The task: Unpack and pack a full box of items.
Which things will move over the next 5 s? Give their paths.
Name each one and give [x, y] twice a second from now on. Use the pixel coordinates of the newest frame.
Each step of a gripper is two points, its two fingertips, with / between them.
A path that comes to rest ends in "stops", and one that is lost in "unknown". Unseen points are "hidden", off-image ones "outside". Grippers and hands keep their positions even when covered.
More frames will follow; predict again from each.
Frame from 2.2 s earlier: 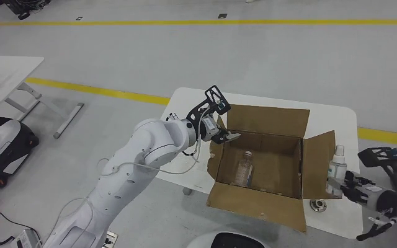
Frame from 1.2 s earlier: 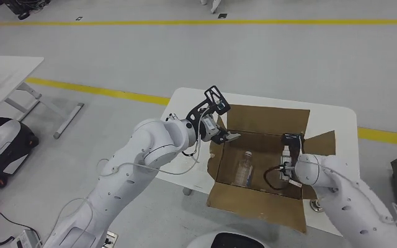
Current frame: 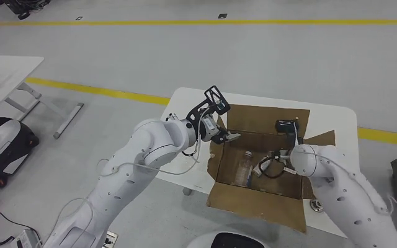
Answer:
round metal flange: [318, 205] [318, 205] [318, 205] [318, 205] [318, 205] [318, 205] [318, 205] [318, 205] [318, 205] [323, 198] [341, 186]
robot's right gripper: [265, 154]/[292, 155] [349, 156]/[349, 156] [396, 206]/[396, 206] [342, 204]/[357, 204] [320, 206]/[340, 205] [314, 205]/[332, 204] [310, 205]/[327, 203] [309, 205]/[326, 204] [312, 205]/[322, 205] [318, 198]/[327, 198] [364, 185]/[376, 186]

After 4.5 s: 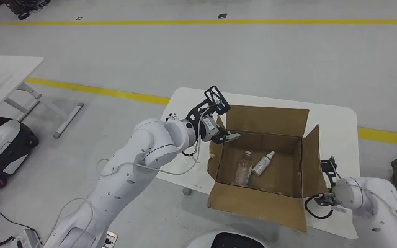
round metal flange: [323, 198] [341, 186] [336, 173] [301, 166] [282, 164] [277, 171] [274, 177] stops
robot's left gripper: [216, 103]/[240, 139] [216, 103]/[240, 139] [216, 103]/[240, 139] [216, 103]/[240, 139] [216, 103]/[240, 139] [216, 103]/[240, 139] [216, 103]/[240, 139] [216, 103]/[240, 139] [216, 103]/[240, 139] [215, 103]/[239, 138] [200, 107]/[220, 133]
robot's right gripper: [318, 198]/[327, 198] [364, 185]/[376, 186] [333, 174]/[344, 171] [292, 164]/[301, 161] [275, 165]/[284, 163] [272, 174]/[279, 171] [261, 172]/[286, 164] [270, 148]/[306, 139] [322, 140]/[322, 140] [342, 134]/[342, 134] [356, 146]/[356, 146]

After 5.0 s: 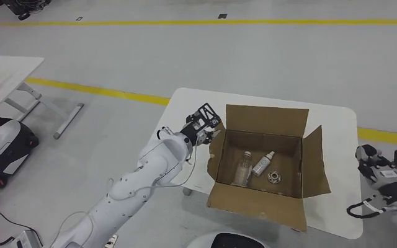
robot's left gripper: [200, 107]/[220, 133] [199, 126]/[199, 126] [214, 133]/[214, 133] [240, 146]/[240, 146] [246, 153]/[246, 153] [245, 156]/[245, 157] [251, 128]/[250, 168] [246, 135]/[240, 180] [239, 157]/[219, 192] [212, 174]/[187, 201] [229, 182]/[203, 205]
robot's right gripper: [356, 146]/[356, 146] [304, 149]/[304, 149] [281, 162]/[281, 162] [313, 144]/[314, 144] [334, 145]/[334, 145] [326, 145]/[327, 145] [326, 143]/[326, 143] [320, 142]/[320, 142] [316, 144]/[317, 144] [313, 143]/[313, 143] [311, 145]/[311, 145]

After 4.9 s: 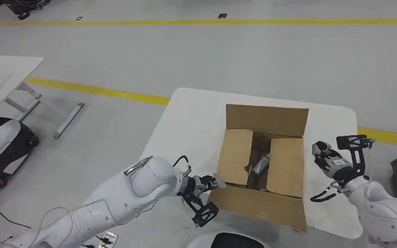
white spray bottle: [263, 164] [267, 162] [270, 160] [271, 160] [271, 160] hidden hidden hidden hidden hidden hidden
brown cardboard box: [261, 166] [267, 159] [272, 152] [273, 151] [270, 151] [263, 153] [263, 153] [263, 153] [263, 153] [262, 154] [261, 157]
robot's left gripper: [226, 181]/[199, 204] [236, 184]/[223, 198] [248, 169]/[237, 189] [256, 146]/[242, 182] [258, 135]/[245, 169] [249, 126]/[240, 160] [245, 128]/[238, 162] [241, 125]/[235, 160] stops
robot's right gripper: [311, 145]/[311, 145] [308, 148]/[308, 148] [323, 141]/[323, 141] [344, 148]/[344, 148] [306, 165]/[306, 165] [325, 154]/[325, 154] [329, 113]/[329, 113] [308, 108]/[308, 108] [307, 109]/[307, 109] [315, 107]/[315, 107] [301, 118]/[301, 118]

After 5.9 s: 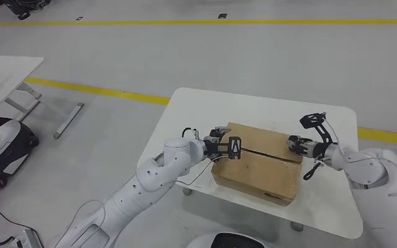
robot's left gripper: [226, 125]/[225, 160] [229, 122]/[227, 156] [227, 121]/[226, 155] [211, 122]/[211, 157] [203, 131]/[202, 165] [205, 128]/[210, 160] [208, 127]/[215, 157] [210, 132]/[213, 144] [211, 130]/[212, 135] [218, 111]/[224, 135] [228, 105]/[233, 129]
robot's right gripper: [286, 142]/[286, 142] [273, 143]/[273, 143] [265, 148]/[265, 148] [263, 149]/[264, 149] [263, 151]/[264, 151] [263, 152]/[263, 152] stops

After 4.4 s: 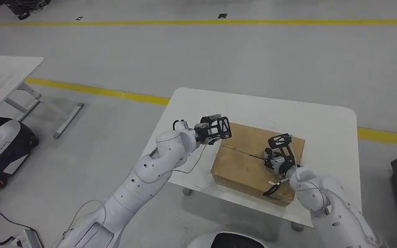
robot's left gripper: [216, 112]/[222, 138] [227, 105]/[232, 126] [218, 121]/[231, 154] [222, 126]/[236, 149] [207, 130]/[222, 137] [202, 143]/[211, 133] [207, 143]/[213, 127] [211, 144]/[215, 126] [213, 146]/[215, 126] [215, 145]/[212, 121] [218, 137]/[217, 127]

